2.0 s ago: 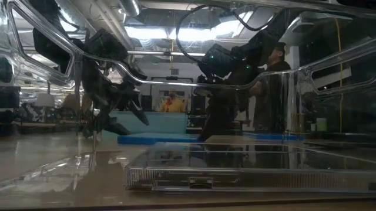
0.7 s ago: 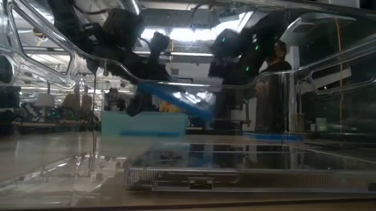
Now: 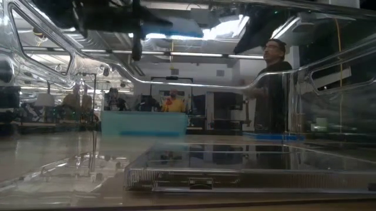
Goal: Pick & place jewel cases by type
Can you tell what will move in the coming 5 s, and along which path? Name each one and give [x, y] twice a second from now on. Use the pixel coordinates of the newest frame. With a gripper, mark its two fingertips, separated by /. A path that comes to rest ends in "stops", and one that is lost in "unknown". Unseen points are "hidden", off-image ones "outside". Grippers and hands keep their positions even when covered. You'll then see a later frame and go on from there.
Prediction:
translucent blue disc case: [169, 25] [164, 1] hidden hidden hidden hidden hidden hidden hidden hidden hidden
robot's left gripper: [172, 27]/[172, 26] outside outside outside outside outside outside outside outside outside outside
robot's right gripper: [234, 52]/[234, 52] [251, 8]/[251, 8] outside outside outside outside outside outside outside outside outside

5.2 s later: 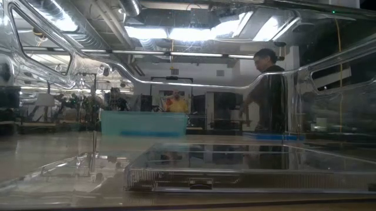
translucent blue disc case: hidden hidden hidden hidden hidden [179, 3] [179, 7] [179, 12] [174, 10] [170, 3] [177, 1]
robot's left gripper: outside outside outside outside outside outside [185, 6]/[185, 5] [184, 3]/[184, 2] [178, 5]/[178, 5] outside outside
robot's right gripper: outside outside outside outside outside outside outside outside outside/[213, 4] outside outside

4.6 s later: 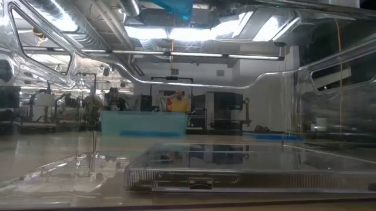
translucent blue disc case: [170, 2] [179, 1] [182, 1] [189, 0] [191, 7] [175, 72] [173, 62] [172, 53] [172, 48] stops
robot's left gripper: outside outside outside outside outside outside outside outside [138, 17]/[143, 12] [149, 24]/[154, 15] [157, 35]/[160, 30]
robot's right gripper: outside outside outside outside outside/[202, 2] [187, 62]/[187, 64] [180, 83]/[181, 85] [180, 71]/[180, 73] [184, 38]/[184, 40] stops

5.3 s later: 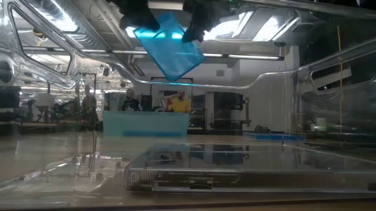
translucent blue disc case: [169, 46] [154, 49] [139, 66] [142, 88] [156, 103] [162, 110] [158, 118] [154, 126] [153, 130] stops
robot's left gripper: [157, 32]/[158, 30] [144, 32]/[145, 31] [131, 50]/[132, 50] [132, 75]/[134, 74] [144, 86]/[146, 85] [149, 95]/[151, 93] [145, 103]/[151, 99] [134, 101]/[144, 92] [138, 75]/[146, 65] [140, 61]/[147, 51] [141, 60]/[147, 51]
robot's right gripper: [184, 39]/[184, 42] [198, 42]/[199, 44] [214, 20]/[215, 22] [215, 16]/[216, 18] [215, 17]/[216, 18] [218, 20]/[219, 21] [220, 21]/[221, 23] [223, 24]/[224, 25] [233, 82]/[234, 83] [250, 117]/[250, 117] [264, 134]/[264, 134]

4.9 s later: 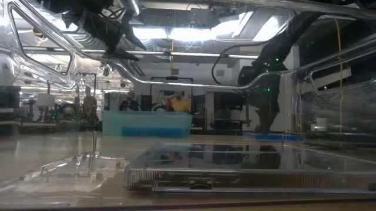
translucent blue disc case: [273, 136] [267, 138] [255, 140] [250, 140] [249, 140] [249, 140] [227, 139] [205, 139] [201, 133] [197, 128] [193, 123]
robot's left gripper: [141, 61]/[147, 51] [143, 59]/[149, 48] [149, 54]/[154, 42] [151, 50]/[156, 37] [146, 64]/[151, 48] [171, 89]/[178, 69] [173, 118]/[184, 99] [168, 136]/[181, 119] [156, 148]/[171, 134] [157, 150]/[171, 138] [187, 126]/[195, 115]
robot's right gripper: [264, 132]/[264, 132] [256, 137]/[256, 137] [236, 136]/[236, 136] [213, 100]/[213, 101] [286, 122]/[286, 122] [293, 142]/[293, 142] [276, 144]/[276, 144] [239, 147]/[239, 147] [237, 148]/[237, 148] [232, 146]/[232, 147] [230, 146]/[230, 146]

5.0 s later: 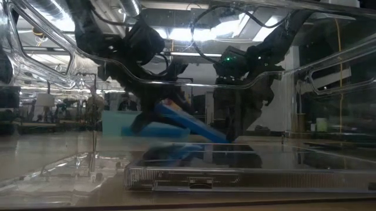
translucent blue disc case: [193, 123] [191, 99] [187, 68] [168, 6] hidden hidden hidden hidden hidden hidden hidden
robot's left gripper: [187, 126]/[195, 115] [194, 113]/[194, 113] [189, 64]/[189, 63] outside outside outside outside outside outside outside outside
robot's right gripper: [230, 146]/[230, 146] [231, 143]/[231, 143] [239, 91]/[239, 91] [254, 22]/[254, 22] [258, 8]/[258, 8] [258, 8]/[258, 9] [256, 12]/[256, 12] [254, 14]/[254, 14] [254, 14]/[254, 14] [255, 9]/[255, 9] [255, 8]/[255, 8]

